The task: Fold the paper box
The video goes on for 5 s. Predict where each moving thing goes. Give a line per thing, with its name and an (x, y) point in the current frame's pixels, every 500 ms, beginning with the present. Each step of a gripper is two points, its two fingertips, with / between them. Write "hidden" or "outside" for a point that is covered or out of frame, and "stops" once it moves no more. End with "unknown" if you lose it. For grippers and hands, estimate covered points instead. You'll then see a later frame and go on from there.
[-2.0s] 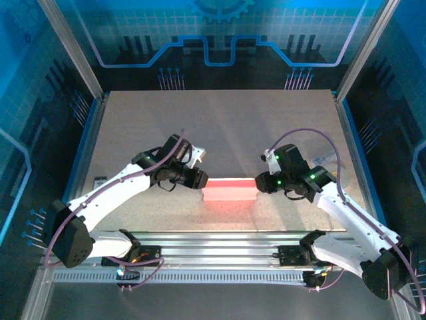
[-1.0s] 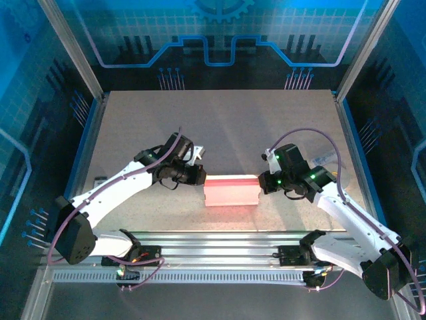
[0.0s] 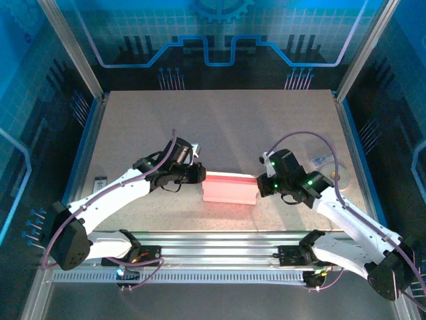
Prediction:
pink paper box: (230, 188) (230, 189) (230, 190) (230, 190) (230, 192) (231, 194) (232, 196) (232, 196) (233, 203) (231, 217) (230, 227)
robot's left gripper: (203, 175)/(205, 175) (202, 177)/(204, 177) (201, 178)/(203, 178) (201, 179)/(203, 180) (202, 183)/(204, 183) (201, 186)/(204, 187) (204, 186)/(206, 187) (204, 186)/(207, 187) (200, 193)/(207, 195) (207, 196)/(214, 198) (201, 210)/(212, 210)
robot's right gripper: (259, 182)/(260, 182) (259, 183)/(259, 183) (259, 183)/(259, 183) (259, 185)/(259, 184) (260, 185)/(260, 185) (259, 190)/(266, 188) (256, 179)/(260, 178) (252, 186)/(253, 186) (253, 191)/(254, 191) (251, 190)/(257, 189) (251, 206)/(266, 206)

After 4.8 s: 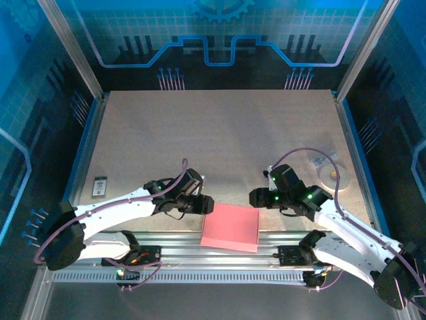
pink paper box: (230, 227) (230, 227) (227, 213) (225, 202) (225, 201) (225, 201) (226, 201) (227, 189) (228, 176) (228, 168) (228, 162)
robot's left gripper: (201, 207)/(211, 207) (204, 211)/(215, 211) (205, 205)/(216, 203) (195, 186)/(209, 181) (189, 195)/(206, 190) (194, 204)/(212, 201) (197, 206)/(214, 203) (200, 192)/(217, 187) (201, 173)/(218, 164) (202, 162)/(218, 151) (202, 158)/(218, 147)
robot's right gripper: (251, 198)/(264, 198) (249, 214)/(265, 216) (245, 207)/(259, 210) (236, 183)/(254, 186) (239, 196)/(256, 197) (236, 203)/(254, 203) (235, 206)/(252, 205) (237, 195)/(254, 195) (238, 172)/(256, 175) (237, 162)/(254, 168) (237, 156)/(255, 162)

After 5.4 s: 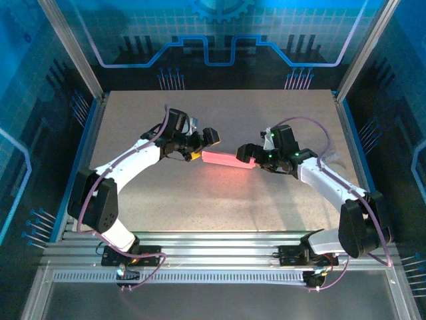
robot's left gripper: (203, 153)/(219, 142) (202, 153)/(218, 141) (201, 153)/(217, 142) (201, 153)/(217, 142) (198, 150)/(214, 139) (193, 148)/(208, 141) (194, 149)/(205, 144) (194, 153)/(204, 149) (194, 158)/(203, 153) (193, 159)/(203, 154) (198, 149)/(207, 144)
robot's right gripper: (238, 156)/(255, 162) (238, 153)/(255, 160) (238, 150)/(255, 158) (237, 150)/(255, 158) (242, 148)/(259, 156) (247, 143)/(262, 148) (250, 146)/(262, 149) (252, 150)/(260, 152) (252, 153)/(259, 155) (254, 154)/(261, 156) (248, 144)/(256, 146)

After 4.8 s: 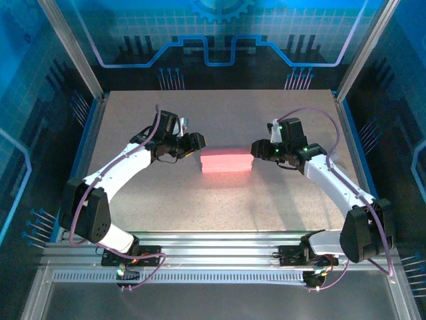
robot's left gripper: (195, 150)/(205, 145) (203, 150)/(212, 145) (204, 152)/(213, 148) (205, 153)/(213, 149) (206, 145)/(217, 139) (193, 152)/(206, 149) (176, 174)/(190, 177) (175, 181)/(190, 183) stops
robot's right gripper: (252, 149)/(260, 151) (242, 144)/(250, 145) (241, 147)/(248, 148) (242, 150)/(249, 151) (237, 147)/(247, 147) (223, 151)/(239, 138) (217, 156)/(231, 141) (215, 161)/(226, 149) (220, 162)/(227, 154) (221, 160)/(227, 156) (223, 158)/(228, 158)

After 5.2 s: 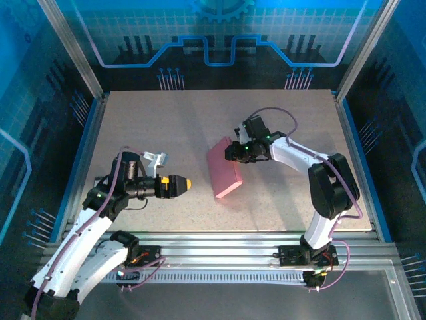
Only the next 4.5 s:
robot's left gripper: (175, 182)/(190, 184) (175, 182)/(190, 184) (175, 182)/(190, 184) (175, 182)/(190, 183) (170, 181)/(187, 180) (162, 173)/(182, 170) (143, 160)/(167, 158) (139, 154)/(162, 154) (140, 150)/(162, 151) (141, 149)/(163, 150)
robot's right gripper: (226, 158)/(231, 159) (227, 155)/(233, 157) (228, 154)/(237, 158) (229, 154)/(240, 158) (233, 156)/(246, 160) (240, 155)/(260, 154) (266, 152)/(290, 150) (276, 149)/(299, 147) (275, 151)/(297, 148) (273, 152)/(295, 148)

